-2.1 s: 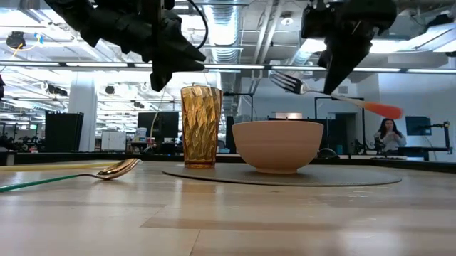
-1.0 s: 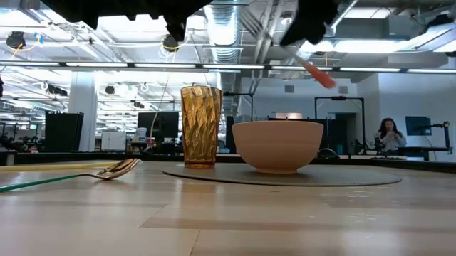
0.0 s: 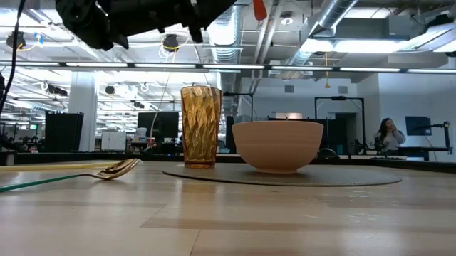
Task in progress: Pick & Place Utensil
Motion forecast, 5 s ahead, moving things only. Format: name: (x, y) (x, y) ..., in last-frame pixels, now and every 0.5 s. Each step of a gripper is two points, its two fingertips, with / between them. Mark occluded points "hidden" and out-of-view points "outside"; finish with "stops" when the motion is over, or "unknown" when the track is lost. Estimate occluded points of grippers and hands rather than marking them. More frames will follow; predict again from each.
orange-handled fork: (258, 2) (259, 2) (260, 2) (240, 1) (194, 19) (224, 2) (246, 14) (252, 9) (259, 5) (265, 12) (282, 12)
left gripper: outside outside (265, 0)/(258, 3) (244, 0)/(237, 3) (209, 20)/(207, 26) (234, 4)/(230, 8) (241, 6)/(238, 13) outside outside outside outside

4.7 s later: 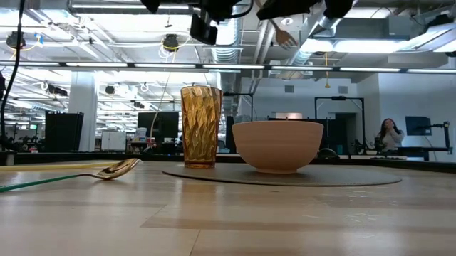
orange-handled fork: (268, 17) (294, 7) (323, 1) (340, 1) (326, 15) (297, 50) (270, 90) (256, 122) (252, 131) stops
right gripper: (256, 14)/(259, 19) outside outside outside outside (286, 45)/(288, 49) (265, 92)/(266, 96) (252, 106)/(254, 110) (257, 76)/(259, 81) (274, 47)/(276, 52) (287, 35)/(289, 40)

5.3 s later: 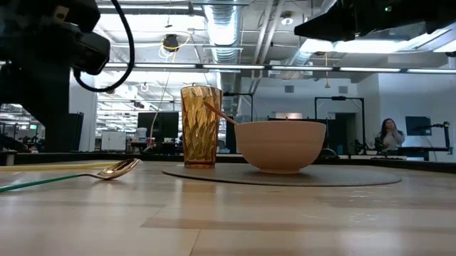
green-handled gold spoon: (70, 176) (70, 176) (89, 159) (176, 82) (233, 59) (256, 77) (265, 93) (271, 106) (281, 125) (283, 129) (283, 129)
left gripper: (57, 152)/(68, 151) (58, 182)/(70, 178) (87, 164)/(95, 161) (189, 83)/(193, 80) (239, 64)/(243, 60) (258, 85)/(262, 82) (265, 102)/(270, 97) (266, 98)/(273, 91) (263, 50)/(272, 35) outside (157, 21)/(161, 17)
right gripper: (294, 29)/(296, 34) (294, 31)/(296, 36) (294, 31)/(296, 36) (294, 31)/(296, 36) (295, 36)/(297, 41) (299, 51)/(300, 56) (301, 54)/(302, 59) stops

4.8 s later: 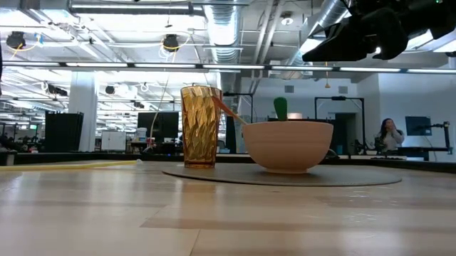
yellow straw: (64, 166) (64, 166) (64, 166) (65, 166) (68, 165) (84, 136) (123, 58) (174, 34) (208, 42) (216, 72) (218, 96)
left gripper: outside (140, 61)/(144, 57) (116, 136)/(121, 134) (119, 162)/(124, 160) (123, 166)/(127, 164) (151, 127)/(155, 124) (172, 24)/(175, 23) outside outside (233, 10)/(232, 7) (235, 10)/(233, 6)
right gripper: (301, 56)/(303, 60) (301, 57)/(302, 61) (301, 58)/(302, 62) (301, 58)/(302, 62) (301, 58)/(302, 62) (302, 62)/(304, 66) (303, 63)/(305, 67) (304, 48)/(305, 52) (309, 39)/(310, 43) (332, 30)/(333, 34) (363, 8)/(365, 13)

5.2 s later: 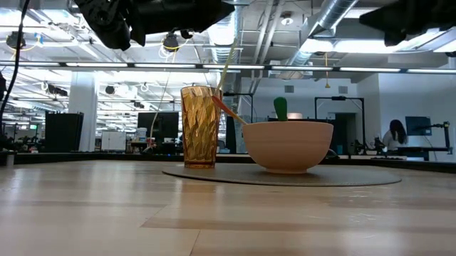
left gripper: (235, 9)/(234, 6) outside outside outside (104, 10)/(102, 6) (112, 21)/(110, 17) (114, 25)/(112, 21) stops

